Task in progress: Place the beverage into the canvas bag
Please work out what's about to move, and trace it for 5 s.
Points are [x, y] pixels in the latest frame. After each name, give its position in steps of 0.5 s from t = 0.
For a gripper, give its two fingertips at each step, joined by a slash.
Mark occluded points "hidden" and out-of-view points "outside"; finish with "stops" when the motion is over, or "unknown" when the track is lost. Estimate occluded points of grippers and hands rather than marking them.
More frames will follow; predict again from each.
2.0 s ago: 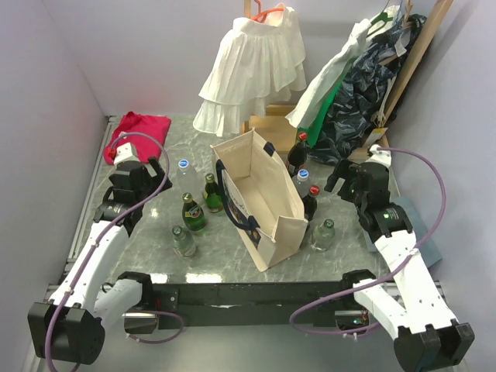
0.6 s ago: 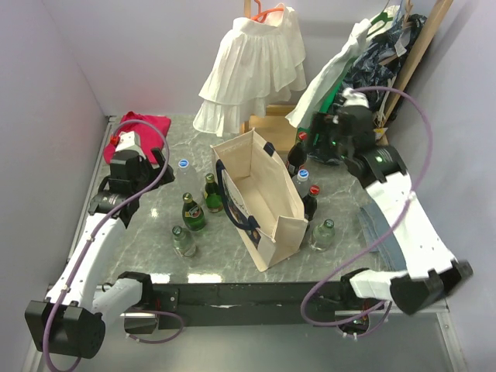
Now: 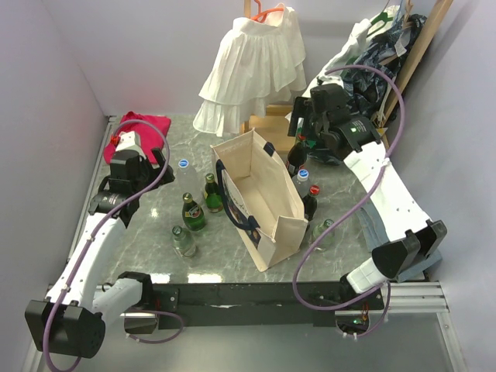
cola bottle with red cap: [297, 158] [297, 158] [297, 158] [297, 158] [297, 158] [297, 159] [298, 160] [303, 164] [308, 160] [314, 159] [315, 158]
robot's left gripper: [145, 178]/[171, 169] [146, 179]/[171, 170] [145, 179]/[171, 170] [145, 179]/[171, 170] [145, 179]/[170, 170] [145, 178]/[170, 170] [146, 178]/[172, 170] [162, 176]/[183, 172] [179, 153]/[193, 153] [208, 162]/[218, 162] [214, 157]/[225, 157]
robot's right gripper: [292, 128]/[319, 131] [294, 132]/[318, 135] [290, 138]/[312, 141] [293, 141]/[308, 142] [298, 141]/[306, 142] [298, 141]/[306, 142] [299, 143]/[307, 143] [304, 146]/[313, 147] [311, 139]/[319, 139] [318, 132]/[327, 132] [319, 131]/[328, 131]

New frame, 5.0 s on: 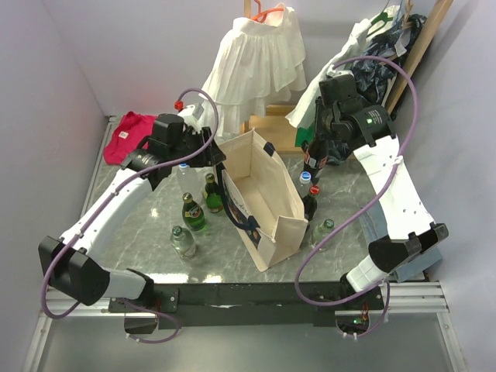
cola bottle with red cap: [315, 158] [318, 156] [318, 148] [319, 141] [319, 133] [312, 132] [299, 135] [287, 138] [277, 142] [270, 143] [262, 141]
robot's left gripper: [214, 157]/[225, 157] [215, 158]/[218, 158] [219, 156]/[219, 156] stops
robot's right gripper: [319, 131]/[328, 131] [323, 127]/[333, 127] [328, 117]/[338, 118] [331, 109]/[341, 110] [338, 98]/[348, 99] [330, 95]/[340, 96] [325, 84]/[335, 85] [312, 85]/[322, 85] [281, 97]/[290, 95] [271, 97]/[281, 96] [256, 99]/[265, 97]

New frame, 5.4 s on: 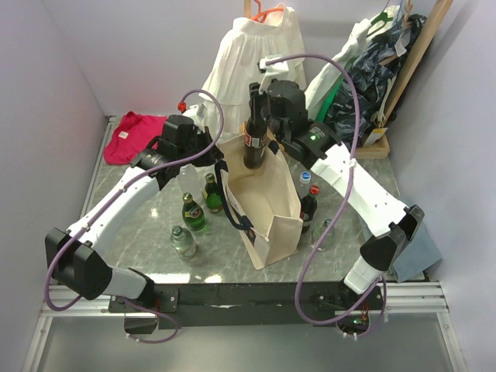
cola bottle with red cap: [255, 139] [256, 151] [257, 160] [257, 166] stops
robot's left gripper: [223, 156]/[223, 156] [222, 157]/[222, 157] [222, 158]/[222, 158] [222, 159]/[222, 159] [222, 158]/[222, 158] [224, 157]/[224, 157] [224, 157]/[224, 157] [224, 157]/[224, 157] [224, 158]/[224, 158] [219, 158]/[220, 158] [208, 158]/[219, 157]
robot's right gripper: [252, 102]/[261, 100] [253, 128]/[261, 126] [254, 126]/[262, 124] [254, 131]/[262, 130] [253, 133]/[261, 131] [253, 138]/[261, 137] [253, 138]/[261, 137] [246, 133]/[264, 130] [246, 132]/[264, 130] [246, 115]/[267, 114] [253, 127]/[276, 127]

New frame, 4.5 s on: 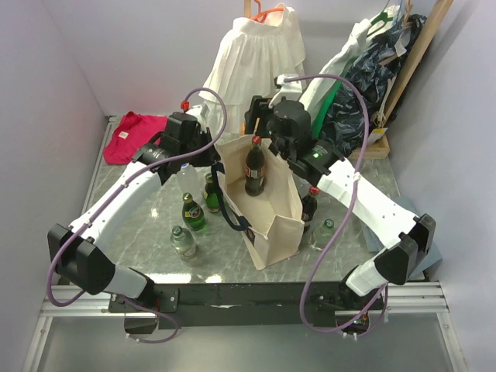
robot's left gripper: [218, 158]/[220, 158] [207, 158]/[220, 157] [196, 152]/[215, 151] [176, 159]/[198, 156] [168, 161]/[188, 156] [172, 168]/[192, 165] [175, 169]/[192, 167] [178, 169]/[192, 168] [180, 167]/[188, 166] stops
robot's right gripper: [247, 114]/[267, 114] [254, 127]/[277, 128] [266, 137]/[290, 137] [269, 144]/[294, 143] [269, 144]/[293, 144] [268, 146]/[292, 146] [268, 150]/[293, 150] [268, 150]/[293, 150] [268, 150]/[293, 149] [268, 150]/[293, 150] [268, 155]/[292, 155]

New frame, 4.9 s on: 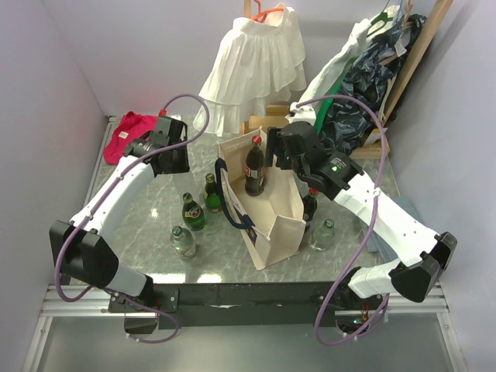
clear plastic water bottle: [186, 184] [185, 174] [184, 158] [183, 156] [186, 145] [189, 139] [199, 134] [214, 136] [222, 140] [224, 143] [227, 149]
robot's left gripper: [178, 169]/[186, 169] [177, 158]/[185, 158] [174, 144]/[182, 143] [171, 141]/[179, 141] [171, 128]/[180, 127] [172, 118]/[181, 118] [180, 111]/[188, 112] [198, 110]/[206, 113] [210, 113]/[218, 115] [209, 115]/[217, 117] [217, 123]/[225, 126]
robot's right gripper: [268, 153]/[292, 153] [272, 162]/[293, 161] [284, 172]/[289, 171] [291, 174]/[291, 174] stops

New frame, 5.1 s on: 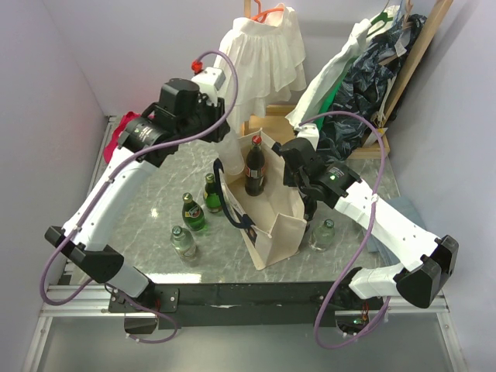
clear plastic water bottle: [229, 151] [232, 159] [234, 166] [235, 170] [234, 171] [235, 173] [234, 177] [235, 177] stops
robot's left gripper: [220, 125]/[228, 128] [229, 133]/[238, 136] [232, 145]/[240, 148] [233, 149]/[241, 151] [232, 152]/[240, 154] [233, 154]/[240, 155] [233, 158]/[240, 159] [233, 159]/[240, 160] [233, 159]/[241, 161] [233, 160]/[241, 161] [232, 160]/[246, 162]

